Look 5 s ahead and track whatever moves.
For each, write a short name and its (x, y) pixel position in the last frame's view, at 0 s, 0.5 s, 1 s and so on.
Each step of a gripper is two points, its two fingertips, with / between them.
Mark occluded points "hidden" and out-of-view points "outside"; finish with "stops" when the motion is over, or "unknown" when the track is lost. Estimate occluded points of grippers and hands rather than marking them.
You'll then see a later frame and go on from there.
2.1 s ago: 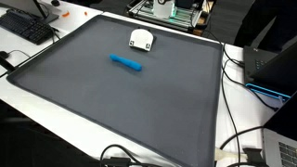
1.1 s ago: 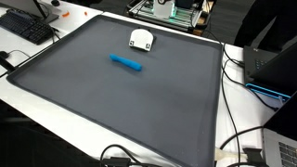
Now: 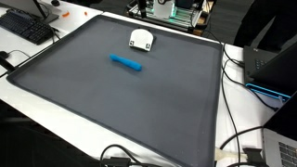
white dough cutter: (141, 39) (141, 39) (141, 39) (141, 39) (141, 39) (141, 39) (141, 40) (140, 40) (139, 38) (138, 29) (141, 24)
gripper: (140, 10)/(144, 18) (141, 11)/(144, 19) (145, 16)/(144, 26) (148, 23)/(146, 34) (147, 29)/(145, 40) (145, 35)/(142, 44) (144, 39)/(141, 46) (143, 43)/(142, 45) (141, 44)/(141, 44) (140, 33)/(139, 33) (145, 26)/(145, 27)

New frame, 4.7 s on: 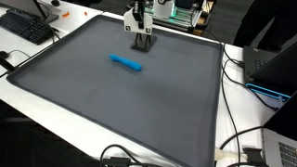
white dough cutter: (138, 22) (144, 25) (142, 34) (140, 43) (140, 43) (141, 48) (136, 55) (132, 62) (132, 64) stops
gripper: (141, 28)/(141, 28) (148, 29)/(148, 29) (146, 38)/(147, 39) (143, 43)/(143, 44) (143, 43)/(143, 44) (143, 48)/(144, 48) (139, 55)/(139, 55) (134, 61)/(135, 61) (134, 63)/(134, 63) stops

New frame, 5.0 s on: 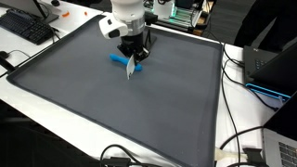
white dough cutter: (131, 66) (131, 65) (132, 64) (139, 64) (135, 60) (130, 58) (126, 57) (127, 58) (128, 59) stops
gripper: (135, 64)/(135, 64) (134, 63)/(135, 64) (136, 62)/(137, 62) (142, 62)/(143, 62) (137, 58)/(138, 58) (129, 55)/(130, 55) (129, 55)/(130, 55) (130, 56)/(131, 56) (131, 57)/(131, 58) stops

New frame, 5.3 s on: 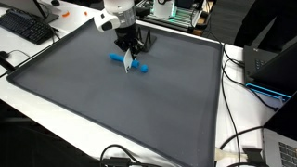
white dough cutter: (129, 60) (129, 60) (128, 58) (123, 56) (121, 56) (120, 57) (121, 57) (121, 58) (122, 58) (121, 58) (117, 54)
gripper: (133, 58)/(133, 59) (134, 58)/(135, 58) (131, 57)/(132, 57) (124, 54)/(124, 54) (122, 54)/(123, 54) (124, 55)/(124, 55) (125, 56)/(126, 56) (126, 57)/(127, 57) (127, 57)/(127, 57) (126, 56)/(127, 56) (120, 53)/(121, 53)

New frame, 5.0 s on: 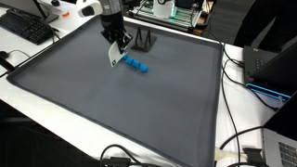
white dough cutter: (117, 54) (111, 49) (112, 50) (115, 51) stops
gripper: (120, 53)/(121, 53) (114, 49)/(115, 50) (116, 49)/(116, 49) (119, 50)/(119, 50) (120, 51)/(121, 51) (122, 52)/(123, 52) (123, 52)/(123, 52) (124, 53)/(125, 53) (123, 52)/(123, 52) (121, 51)/(121, 51) (120, 51)/(121, 51)

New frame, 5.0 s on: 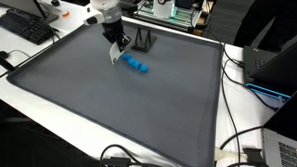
white dough cutter: (117, 52) (117, 47) (121, 38) (129, 32) (134, 32) (139, 32) (141, 34) (140, 37) (138, 39) stops
gripper: (120, 51)/(121, 51) (119, 47)/(119, 47) (125, 38)/(125, 39) (135, 32)/(135, 32) (144, 29)/(144, 30) (146, 34)/(146, 35) (145, 38)/(145, 38) (143, 41)/(143, 42) stops

